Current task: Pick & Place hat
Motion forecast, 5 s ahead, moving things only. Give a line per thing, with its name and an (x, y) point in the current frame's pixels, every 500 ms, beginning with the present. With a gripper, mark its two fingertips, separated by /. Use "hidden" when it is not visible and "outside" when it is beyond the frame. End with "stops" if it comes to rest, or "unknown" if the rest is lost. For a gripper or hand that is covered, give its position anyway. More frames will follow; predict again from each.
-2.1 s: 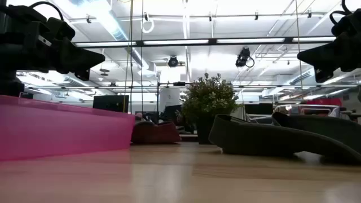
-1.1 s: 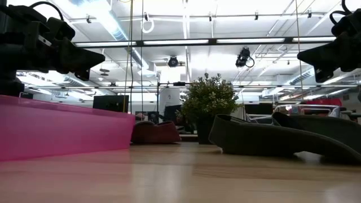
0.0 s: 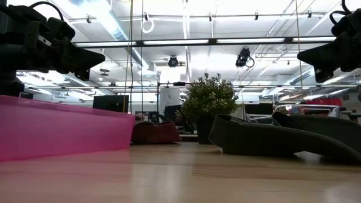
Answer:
robot's left gripper: (104, 60)/(103, 59) (104, 60)/(103, 59) (106, 58)/(105, 57) (105, 24)/(104, 22) (102, 5)/(103, 4) (124, 4)/(126, 2) (125, 36)/(134, 30) (111, 76)/(120, 73) (105, 96)/(115, 95) (108, 112)/(118, 108) (99, 127)/(108, 123)
robot's right gripper: (298, 57)/(297, 58) (298, 57)/(297, 58) (297, 50)/(296, 51) (295, 17)/(295, 18) outside outside outside outside outside/(246, 2) stops

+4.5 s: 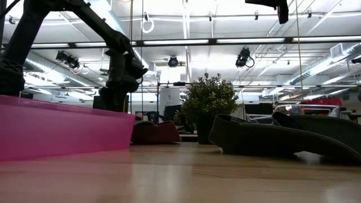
black visor hat: (127, 131) (128, 131) (128, 131) (130, 130) (132, 129) (134, 92) (137, 55) (151, 29) (162, 16) (169, 9) (171, 7)
robot's left gripper: (108, 112)/(118, 108) (99, 127)/(108, 123) (107, 128)/(118, 123) (106, 125)/(110, 122) (100, 114)/(100, 114) (119, 68)/(119, 68) (135, 21)/(135, 21) outside outside outside outside
robot's right gripper: outside/(245, 2) outside/(245, 1) outside/(245, 2) outside/(245, 2) outside/(245, 2) outside/(245, 2) outside/(247, 9) (243, 11)/(248, 24) (227, 6)/(227, 33) (208, 10)/(202, 35) (201, 0)/(189, 23)

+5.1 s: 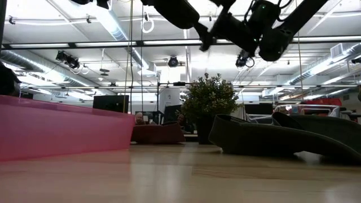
black visor hat: (171, 7) (177, 5) (182, 3) (191, 2) (200, 6) (231, 29) (273, 63) (293, 90) (295, 97) (287, 102) (277, 107)
robot's left gripper: outside outside outside outside outside (163, 1)/outside (164, 8)/outside (164, 13)/outside (163, 16)/outside stops
robot's right gripper: outside/(187, 15) outside/(189, 2) outside outside outside (257, 16)/(257, 16) (288, 39)/(288, 39) (292, 67)/(292, 68) (293, 78)/(293, 78) (289, 81)/(290, 81) (280, 89)/(280, 89)

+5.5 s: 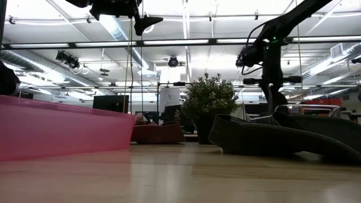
robot's left gripper: (164, 18)/outside (164, 18)/outside (164, 19)/outside (162, 26)/(160, 3) (162, 25)/(160, 3) (164, 21)/outside (166, 21)/outside stops
robot's right gripper: (270, 104)/(271, 104) (269, 110)/(272, 110) (262, 94)/(281, 97) (281, 57)/(301, 64) (309, 24)/(313, 41) outside outside outside outside outside outside

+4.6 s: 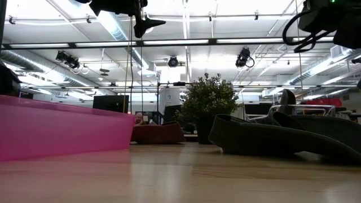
dark visor hat: hidden hidden hidden hidden hidden hidden (200, 1) (198, 0) (202, 0) (197, 1) (189, 2)
robot's left gripper: (166, 22)/outside (166, 22)/outside (170, 12)/outside outside outside outside outside outside outside outside outside

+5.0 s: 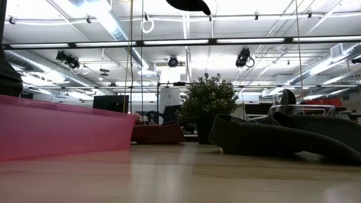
dark visor hat: (189, 2) (191, 17) (195, 27) (201, 21) (207, 16) (210, 13) (210, 13) (213, 9) (240, 10) (269, 19) (290, 27)
robot's left gripper: outside (174, 14)/(175, 13) (176, 37)/(177, 36) (185, 7)/(185, 7) (195, 10)/(196, 10) (198, 10)/(199, 10) (198, 11)/(198, 11) (197, 11)/(199, 11) (197, 10)/(202, 13) (216, 9)/(222, 9) outside

